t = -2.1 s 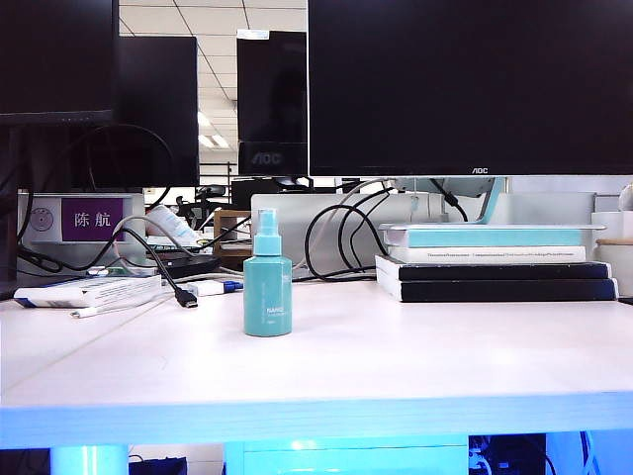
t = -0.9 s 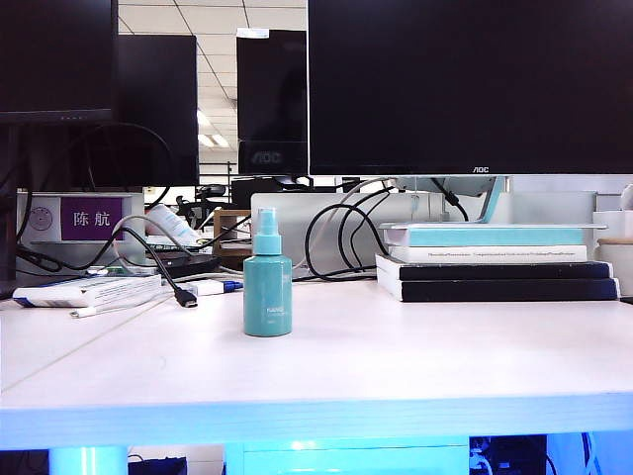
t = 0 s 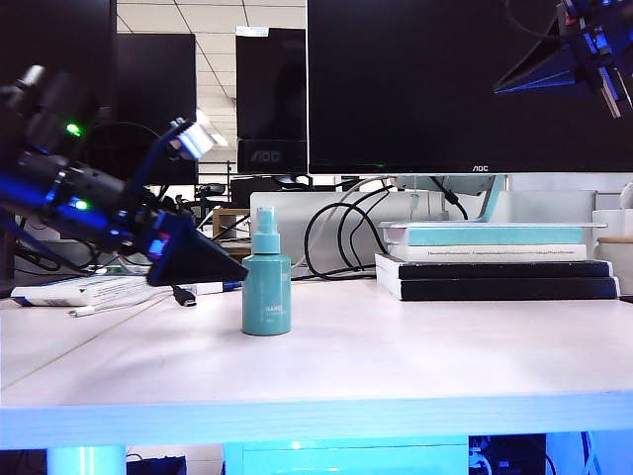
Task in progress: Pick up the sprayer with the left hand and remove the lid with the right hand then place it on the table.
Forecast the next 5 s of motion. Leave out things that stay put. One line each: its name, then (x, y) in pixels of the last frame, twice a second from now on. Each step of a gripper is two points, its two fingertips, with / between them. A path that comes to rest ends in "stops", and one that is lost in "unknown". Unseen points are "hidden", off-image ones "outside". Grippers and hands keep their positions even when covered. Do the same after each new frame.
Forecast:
teal spray bottle: (267, 280) (267, 280) (275, 267) (302, 188) (370, 132) (442, 61) (469, 70) (470, 71) (441, 132) (347, 236) (321, 248)
clear plastic lid: (267, 221) (267, 221) (273, 209) (298, 129) hidden hidden hidden (445, 8) (473, 44) (468, 138) (468, 229)
robot's left gripper: (225, 256)/(243, 277) (264, 295)/(282, 299) (278, 310)/(289, 309) (305, 235)/(316, 217) (362, 151)/(358, 108) (454, 104)/(449, 49) (478, 123)/(479, 68) (482, 117)/(484, 64) (440, 200)/(459, 174) (312, 271)/(333, 272) (302, 272)/(324, 275)
robot's right gripper: (499, 86)/(499, 86) (499, 87)/(499, 87) (500, 88)/(500, 88) (461, 67)/(461, 67) outside/(433, 56) outside/(420, 49) outside/(421, 25) (421, 7)/(421, 25) (438, 69)/(444, 78) (442, 168)/(450, 173) (443, 254)/(453, 257)

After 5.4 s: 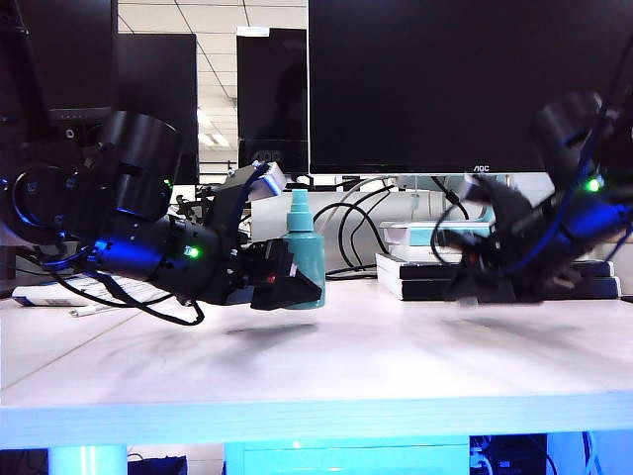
teal spray bottle: (302, 256) (289, 275) (283, 278) stops
clear plastic lid: (468, 297) (467, 306) (427, 262) (421, 183) (463, 182) (480, 248) (494, 324) (497, 342) stops
robot's left gripper: (296, 292)/(319, 294) (283, 311)/(307, 314) (267, 289)/(322, 291) (228, 182)/(284, 181) (179, 111)/(239, 113) (165, 114)/(226, 117) (166, 117)/(228, 115) outside outside outside outside
robot's right gripper: (445, 295)/(454, 298) (443, 307)/(453, 310) (409, 277)/(461, 302) (420, 141)/(472, 169) (441, 111)/(498, 139) (451, 258)/(518, 278) (444, 297)/(510, 318) (444, 110)/(502, 142) outside (600, 162)/(617, 168) (606, 182)/outside

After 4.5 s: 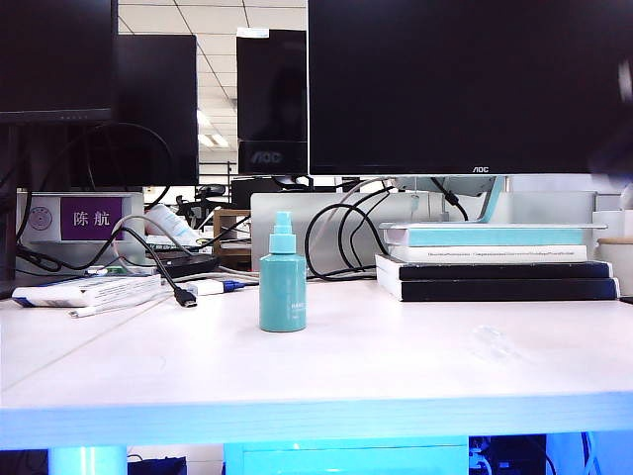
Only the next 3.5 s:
robot's right gripper: (600, 160)/(616, 166) (606, 181)/outside outside outside outside outside outside outside

